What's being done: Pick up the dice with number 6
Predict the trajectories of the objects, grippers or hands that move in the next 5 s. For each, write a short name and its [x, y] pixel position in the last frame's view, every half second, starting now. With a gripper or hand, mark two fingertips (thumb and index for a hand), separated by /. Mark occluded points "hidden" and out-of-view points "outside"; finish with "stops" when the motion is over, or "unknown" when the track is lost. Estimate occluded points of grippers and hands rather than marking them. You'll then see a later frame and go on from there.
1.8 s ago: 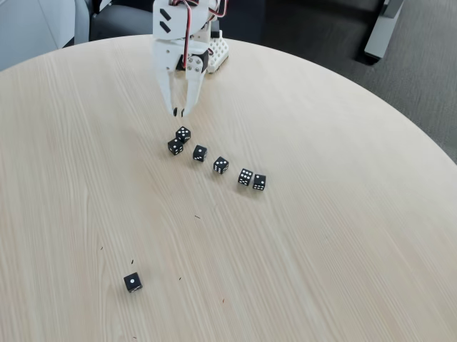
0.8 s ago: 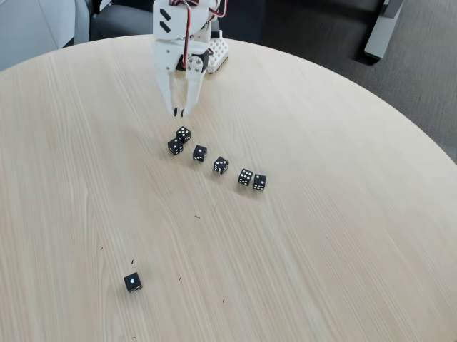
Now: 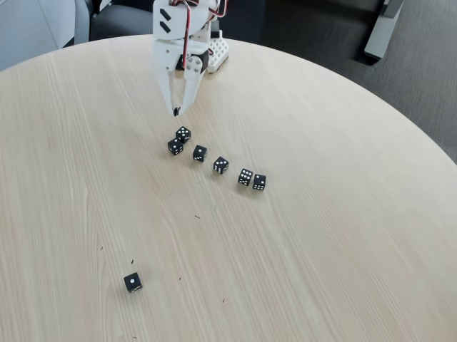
white robot gripper: [175, 115]/[179, 115] [171, 110]/[184, 113] [164, 130]/[186, 143] [194, 148]/[222, 169] [222, 154]/[253, 176] [230, 154]/[259, 178] [220, 155]/[243, 184] [221, 157]/[244, 186] [220, 162]/[240, 191] [203, 158]/[230, 191] [202, 172]/[222, 202]
human hand: outside outside outside outside outside outside outside outside outside [407, 312]/[377, 340] [399, 298]/[372, 327]

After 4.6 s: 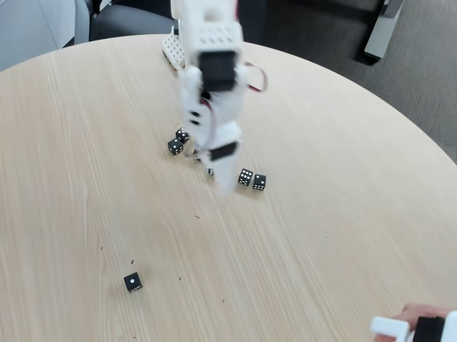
white robot gripper: [199, 157]/[227, 191] [202, 176]/[221, 204] [201, 167]/[222, 196] [200, 158]/[223, 187] [203, 154]/[228, 183] [212, 157]/[238, 186] [221, 160]/[248, 189] [227, 162]/[254, 191] [231, 163]/[257, 192] [235, 164]/[261, 193] [228, 166]/[247, 197]
human hand: [407, 312]/[377, 340] [397, 295]/[371, 324] outside outside outside outside outside outside outside outside outside

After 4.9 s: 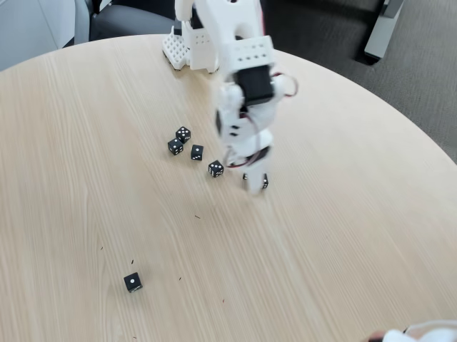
black die showing two: [261, 181] [261, 181] [261, 181] hidden hidden hidden hidden [262, 172] stops
black die showing three: [216, 169] [200, 171] stops
white robot gripper: [232, 165]/[255, 194] [210, 172]/[214, 209] [212, 172]/[216, 211] [226, 169]/[233, 202] [241, 165]/[250, 193] [249, 163]/[260, 187] [247, 161]/[258, 185] [244, 162]/[253, 187] [233, 170]/[239, 198] [236, 172]/[242, 202] [240, 174]/[252, 203]

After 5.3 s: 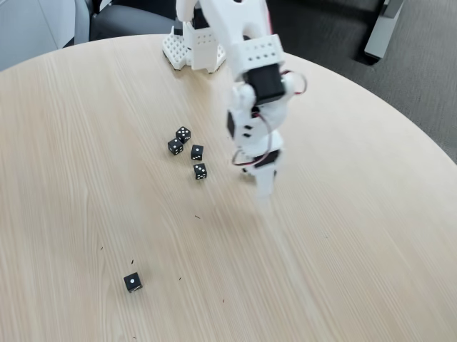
black die showing six: hidden hidden [266, 168] [266, 168] [266, 168] [266, 168] [267, 167] [264, 167] [256, 165] stops
black die showing two: [270, 173] [273, 175] [276, 176] [276, 176] [276, 176] [276, 176] [276, 176] [274, 177] [267, 180] [268, 183] [270, 184]
white robot gripper: [245, 171]/[264, 199] [252, 169]/[275, 197] [257, 167]/[284, 196] [257, 167]/[282, 194] [258, 167]/[279, 192] [256, 167]/[279, 191] [249, 170]/[283, 189] [243, 175]/[283, 175] [227, 181]/[266, 171] [218, 181]/[259, 178] [216, 182]/[259, 181]

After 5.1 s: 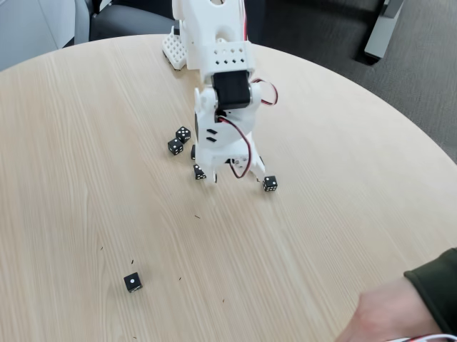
black die showing six: [256, 165] [256, 165] [256, 165] [256, 165] [255, 164] [261, 146] [268, 124] [197, 96] [196, 107] [196, 113] [197, 113]
white robot gripper: [216, 182]/[259, 181] [219, 194]/[264, 194] [216, 172]/[262, 177] [231, 166]/[277, 170] [238, 165]/[270, 165] [248, 148]/[272, 148] [260, 128]/[278, 128] [188, 98]/[207, 99] [187, 109]/[206, 110] [187, 115]/[206, 115] [188, 115]/[206, 115]

